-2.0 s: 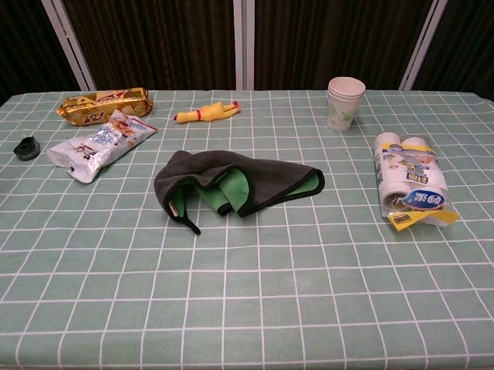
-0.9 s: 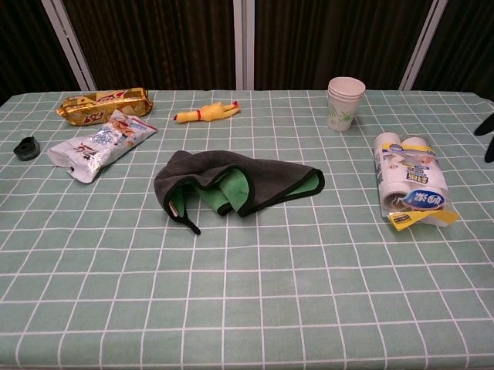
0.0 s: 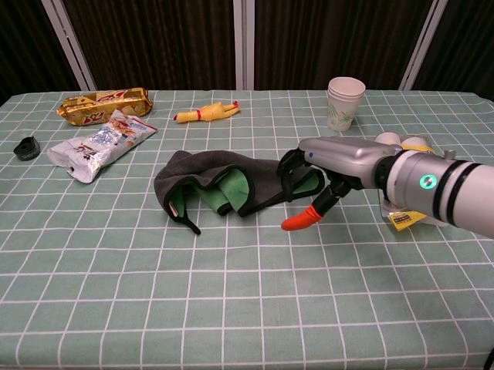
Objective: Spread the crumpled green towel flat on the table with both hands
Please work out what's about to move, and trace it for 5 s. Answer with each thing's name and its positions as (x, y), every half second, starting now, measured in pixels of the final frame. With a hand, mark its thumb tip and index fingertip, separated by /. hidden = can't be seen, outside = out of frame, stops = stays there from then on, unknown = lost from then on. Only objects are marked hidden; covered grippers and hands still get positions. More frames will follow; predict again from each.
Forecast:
green and grey towel: (228, 183) (228, 183) (230, 183) (232, 182) (235, 179) (240, 169) (238, 155) (227, 147) (218, 144) (213, 144) (213, 142)
left robot hand: outside outside outside outside outside outside (56, 151)/(72, 100) (117, 152)/(124, 119) (155, 156)/(153, 137) (174, 178)/(163, 151) (166, 191)/(163, 158)
right robot hand: (283, 226)/(289, 200) (235, 214)/(249, 193) (228, 206)/(243, 177) (240, 185)/(250, 164) (262, 162)/(266, 146) (260, 127)/(266, 114) (229, 95)/(236, 82) (195, 83)/(203, 72) (178, 80)/(184, 70) (169, 81)/(176, 71) (179, 75)/(187, 65)

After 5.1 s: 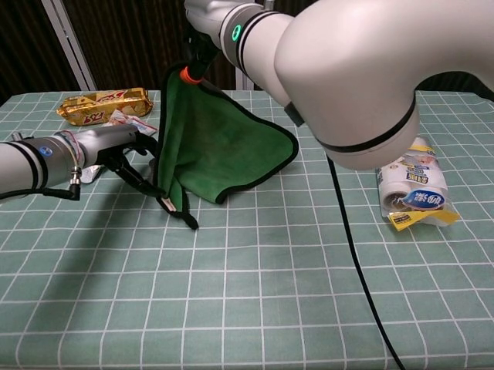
green and grey towel: (213, 142) (210, 140) (201, 139) (197, 139) (212, 143) (210, 147) (208, 145) (201, 128) (202, 118) (199, 126) (192, 158)
left robot hand: (164, 193)/(163, 160) (160, 185)/(157, 159) (147, 168)/(144, 148) (136, 163)/(134, 141) (151, 156)/(158, 121) (154, 183)/(164, 156) (144, 167)/(142, 156) (116, 127)/(113, 116) (103, 100)/(96, 89) (88, 106)/(79, 96) (66, 122)/(57, 109)
right robot hand: (182, 73)/(190, 63) (198, 66)/(206, 56) (215, 71)/(223, 61) (225, 75)/(234, 64) (222, 79)/(232, 68) (211, 83)/(220, 72) (215, 82)/(224, 71) (239, 66)/(248, 53) (268, 45)/(281, 33) (292, 55)/(305, 42) (306, 98)/(316, 79)

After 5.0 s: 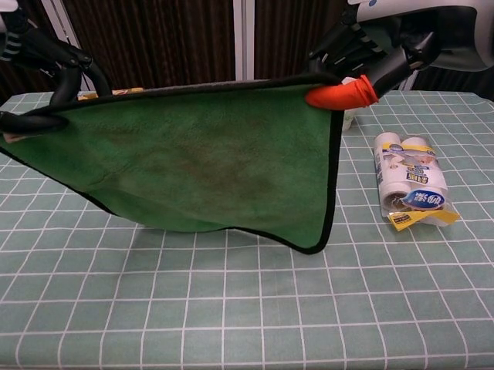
green and grey towel: (192, 158) (193, 203) (172, 254) (178, 258) (176, 252) (170, 242) (164, 241) stops
left robot hand: (66, 122)/(57, 109) (11, 151)/(9, 127) (54, 190)/(42, 174) (93, 179)/(83, 168) (105, 173)/(98, 164) (104, 169)/(98, 162) (100, 172)/(103, 160) (105, 169)/(117, 150) (101, 160)/(111, 131) (77, 157)/(98, 115) outside
right robot hand: (306, 98)/(316, 79) (317, 131)/(324, 96) (320, 174)/(306, 158) (282, 174)/(289, 163) (261, 166)/(271, 159) (244, 162)/(255, 156) (234, 167)/(244, 160) (229, 177)/(231, 145) (234, 175)/(224, 108) (309, 138)/(298, 72) (469, 103)/(455, 35)

